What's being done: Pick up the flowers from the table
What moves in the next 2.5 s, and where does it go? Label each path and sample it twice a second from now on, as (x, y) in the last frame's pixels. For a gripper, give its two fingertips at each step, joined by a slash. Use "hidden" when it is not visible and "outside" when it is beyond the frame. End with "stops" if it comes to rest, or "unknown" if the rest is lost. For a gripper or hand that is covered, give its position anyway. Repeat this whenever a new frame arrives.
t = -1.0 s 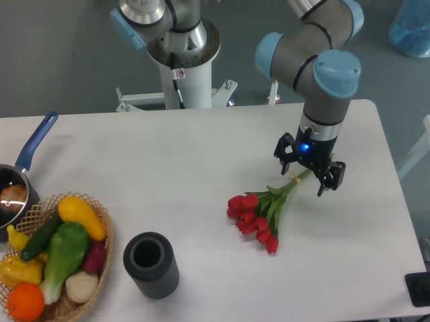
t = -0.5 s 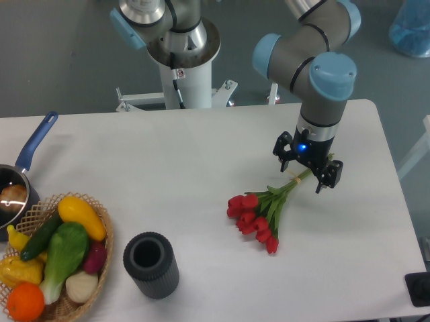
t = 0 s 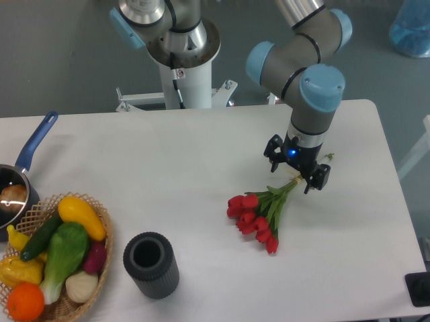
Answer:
bunch of red tulips: (266, 208) (266, 208) (266, 209) (266, 209) (274, 208) (294, 202)
gripper: (305, 189)/(275, 169) (292, 201)/(264, 180) (287, 212)/(261, 190) (272, 206)/(266, 201) (278, 201)/(278, 200) (303, 193)/(303, 193)

